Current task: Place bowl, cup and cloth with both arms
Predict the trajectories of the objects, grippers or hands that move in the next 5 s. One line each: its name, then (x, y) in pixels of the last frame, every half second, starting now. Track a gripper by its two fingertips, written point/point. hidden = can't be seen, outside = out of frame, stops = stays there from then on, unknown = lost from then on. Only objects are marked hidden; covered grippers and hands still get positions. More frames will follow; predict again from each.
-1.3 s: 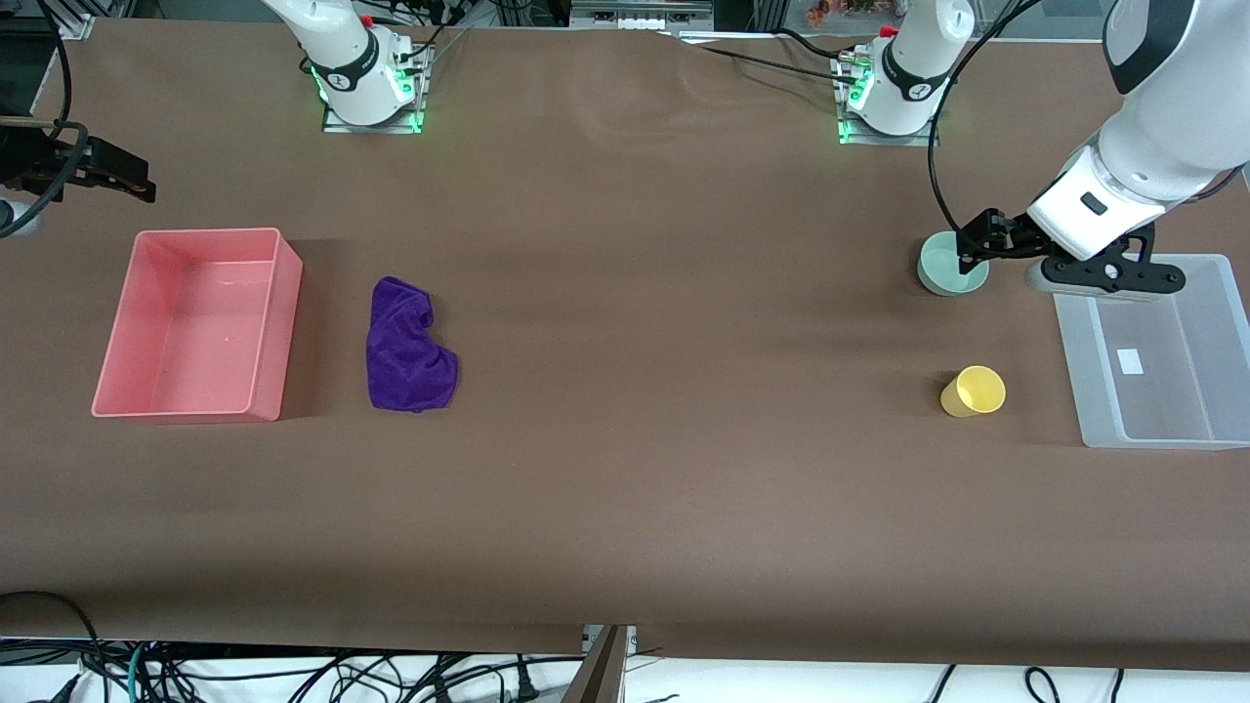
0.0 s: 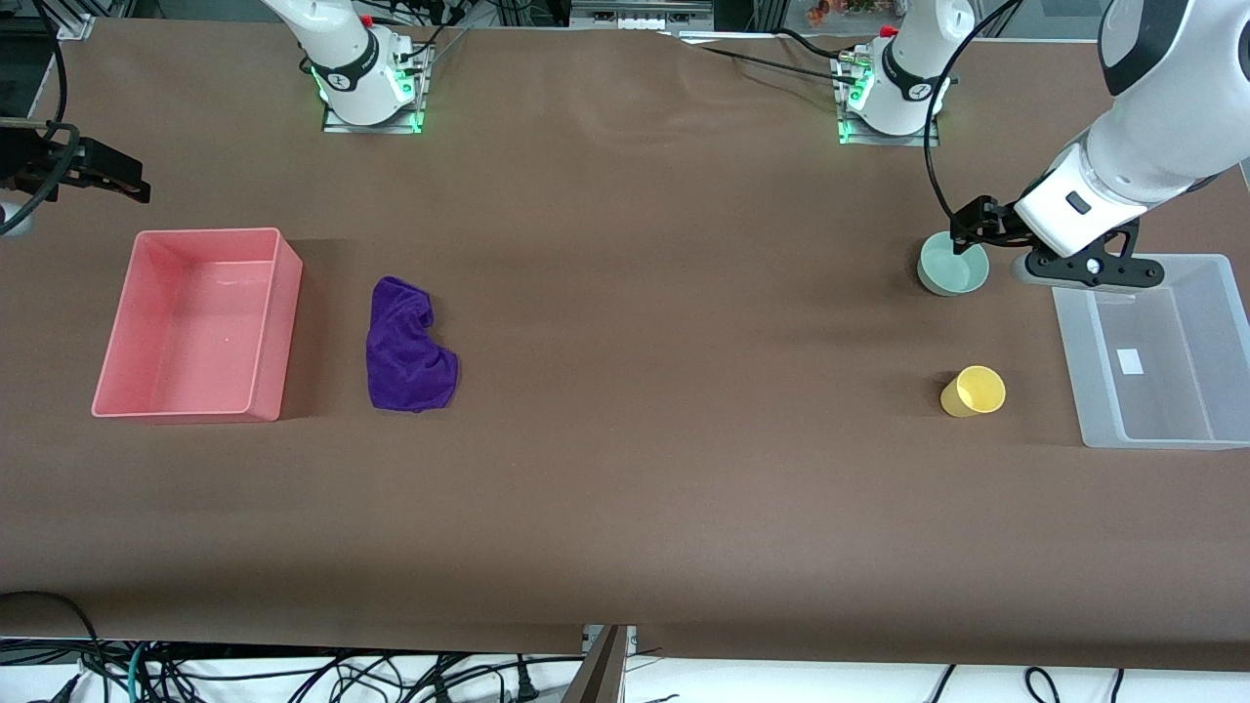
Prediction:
pale green bowl: (953, 264) (953, 264) (953, 264) (953, 264) (953, 264) (953, 264) (982, 257) (1098, 283) (1149, 325) (1140, 346) (1141, 346)
purple cloth: (408, 348) (408, 348) (408, 348) (408, 348) (408, 348) (408, 348) (408, 348) (408, 348) (408, 348) (406, 349) (366, 340)
robot's left gripper: (959, 246)/(1031, 254) (955, 249)/(1025, 255) (955, 245)/(1021, 257) (973, 241)/(1026, 265) (957, 261)/(996, 291) (963, 284)/(975, 296) (1001, 278)/(1002, 280) (1142, 308)/(1143, 309) (1186, 356)/(1188, 357) (1179, 362)/(1205, 384) (1129, 364)/(1186, 404)
robot's right gripper: (59, 194)/(144, 194) (56, 195)/(140, 195) (56, 195)/(140, 195) (56, 195)/(140, 195) (56, 195)/(140, 196) (111, 272)/(185, 270) (252, 355)/(313, 347) (341, 354)/(393, 349) (365, 349)/(412, 344) (387, 352)/(403, 350) (365, 341)/(370, 340)

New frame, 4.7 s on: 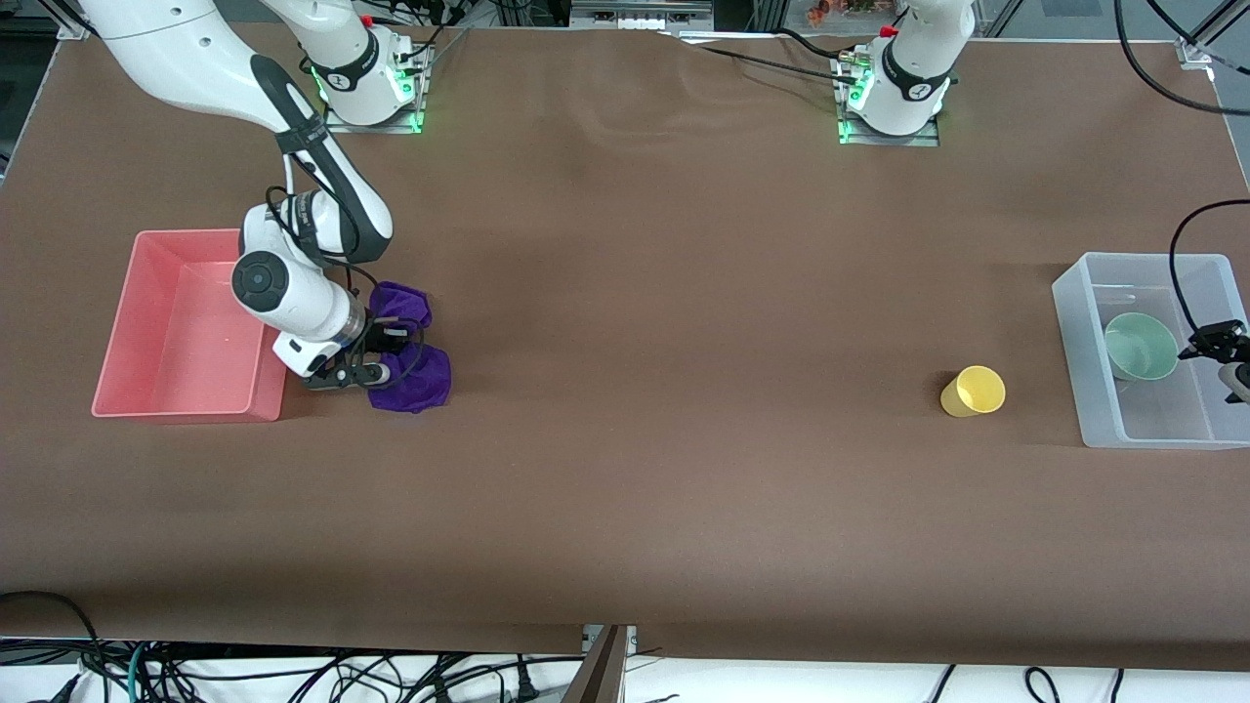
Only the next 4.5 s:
yellow cup: (973, 391) (973, 391) (974, 390) (995, 382) (1086, 354) (1140, 355) (1154, 354) (1141, 344) hidden (1141, 344)
purple cloth: (404, 350) (325, 327) (186, 270) (167, 277) (201, 300) (214, 312) stops
robot's left gripper: (1184, 356)/(1228, 394) (1055, 376)/(1107, 409) (974, 391)/(1003, 409) (1000, 396)/(1002, 397) (1123, 361)/(1125, 363) (1194, 352)/(1196, 354) (1178, 364)/(1201, 382) (1102, 335)/(1160, 376) (989, 324)/(1058, 350) (984, 283)/(1062, 293)
robot's right gripper: (390, 352)/(395, 351) (309, 310)/(316, 309) (133, 250)/(140, 248) (140, 269)/(147, 268) (159, 286)/(182, 281) (102, 278)/(165, 259) (100, 224)/(179, 207) (55, 210)/(141, 195) (32, 198)/(119, 187) (40, 202)/(126, 190)

